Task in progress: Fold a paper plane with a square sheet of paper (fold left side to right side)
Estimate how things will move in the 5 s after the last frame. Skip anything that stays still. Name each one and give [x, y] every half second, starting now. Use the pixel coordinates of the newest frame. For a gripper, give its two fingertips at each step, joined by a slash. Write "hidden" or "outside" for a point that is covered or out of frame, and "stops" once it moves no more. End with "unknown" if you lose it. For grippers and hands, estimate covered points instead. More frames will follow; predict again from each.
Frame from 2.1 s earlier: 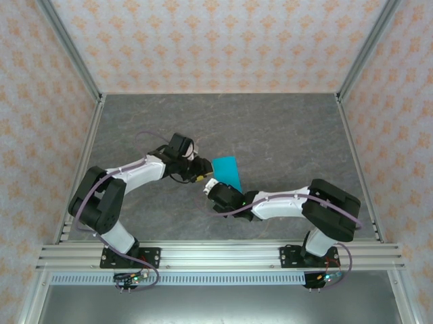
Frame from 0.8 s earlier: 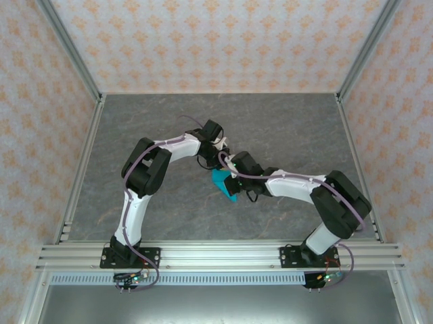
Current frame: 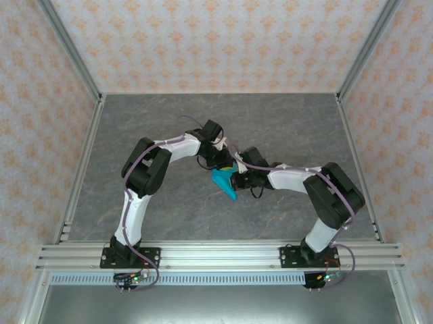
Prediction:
robot's left gripper: [231, 168]/[232, 168] [231, 168]/[232, 168] [231, 168]/[232, 168] [231, 169]/[233, 168] [231, 159]/[234, 158] [211, 156]/[212, 156] [225, 174]/[226, 174] [223, 181]/[223, 181] stops
robot's right gripper: [232, 182]/[233, 182] [233, 182]/[233, 181] [232, 181]/[233, 181] [233, 181]/[233, 181] [232, 182]/[233, 182] [232, 182]/[233, 182] [232, 182]/[233, 182] [232, 182]/[232, 182] [232, 181]/[232, 181] [231, 179]/[235, 178] [226, 192]/[228, 192]

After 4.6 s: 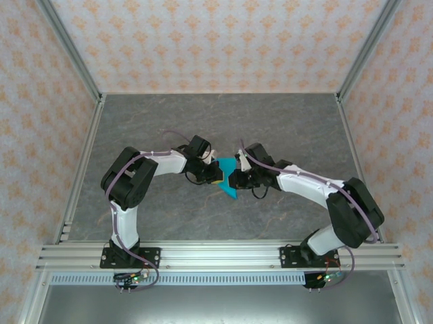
robot's left gripper: [222, 181]/[222, 181] [222, 181]/[222, 181] [222, 181]/[222, 181] [222, 181]/[222, 181] [222, 181]/[222, 181] [222, 181]/[222, 181] [222, 181]/[222, 181] [219, 179]/[219, 179] [224, 190]/[224, 190] [227, 191]/[227, 191] [228, 191]/[228, 191]
robot's right gripper: [230, 183]/[232, 183] [226, 192]/[228, 192] [227, 196]/[229, 197] [228, 197]/[229, 197] [232, 199]/[233, 200] [232, 190]/[232, 191] [234, 196]/[234, 197] stops

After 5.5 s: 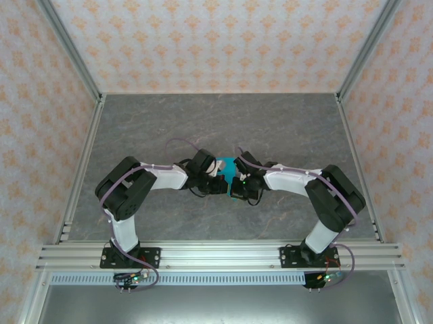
robot's left gripper: [227, 191]/[227, 191] [223, 187]/[223, 187] [213, 179]/[213, 179] [201, 171]/[201, 171] [220, 183]/[220, 183] [221, 182]/[221, 182] [222, 182]/[222, 182] [222, 182]/[222, 182] [222, 182]/[223, 182] [206, 166]/[214, 163] [208, 175]/[217, 171]
robot's right gripper: [234, 197]/[235, 197] [234, 197]/[235, 197] [234, 197]/[235, 197] [234, 196]/[234, 197] [234, 196]/[234, 197] [237, 197]/[237, 197] [231, 195]/[232, 195] [235, 199]/[235, 199] [243, 206]/[244, 206] [237, 177]/[246, 179] [235, 179]/[240, 179]

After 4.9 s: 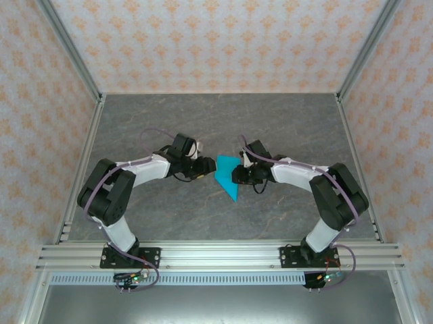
robot's left gripper: [207, 173]/[215, 170] [216, 177]/[225, 174] [220, 175]/[228, 171] [223, 170]/[231, 165] [224, 169]/[232, 164] [223, 170]/[231, 164] [215, 159]/[225, 152] [207, 171]/[214, 167] [220, 178]/[225, 176] [225, 177]/[230, 174] [226, 176]/[232, 173]
robot's right gripper: [234, 179]/[240, 179] [237, 179]/[239, 179] [238, 172]/[248, 171] [225, 191]/[235, 187] [227, 190]/[235, 187] [230, 190]/[234, 188] [231, 190]/[233, 189] [234, 191]/[236, 190] [236, 191]/[237, 191] [235, 191]/[237, 191] [236, 190]/[243, 189]

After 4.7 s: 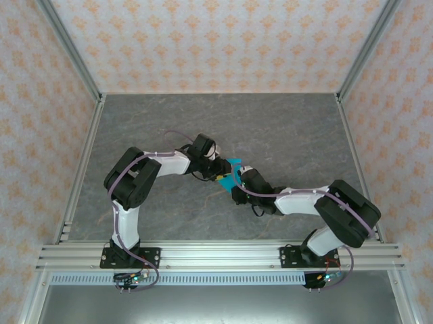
robot's right gripper: [234, 191]/[237, 191] [239, 182]/[247, 182] [235, 188]/[241, 189] [232, 190]/[234, 190] [234, 185]/[237, 186] [237, 181]/[241, 182] [234, 182]/[238, 183] [233, 178]/[236, 180] [233, 180]/[234, 180] [236, 180]/[237, 180] [239, 180]/[239, 180]

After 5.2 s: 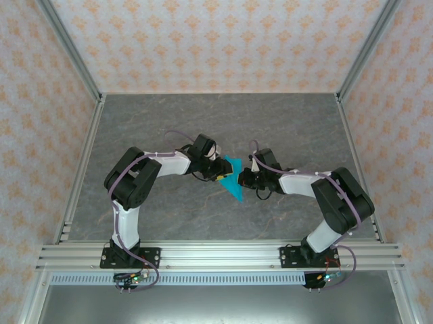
robot's left gripper: [227, 176]/[232, 173] [226, 176]/[232, 173] [226, 176]/[232, 173] [226, 176]/[232, 173] [226, 176]/[230, 175] [235, 164]/[236, 163] [233, 170]/[235, 169] stops
robot's right gripper: [239, 180]/[240, 180] [239, 180]/[239, 180] [239, 180]/[240, 181] [240, 180]/[240, 180] [239, 179]/[239, 180] [239, 180]/[239, 180] [239, 180]/[239, 180] [238, 177]/[240, 177] [235, 179]/[238, 180] [232, 188]/[234, 189] [233, 189]/[235, 189]

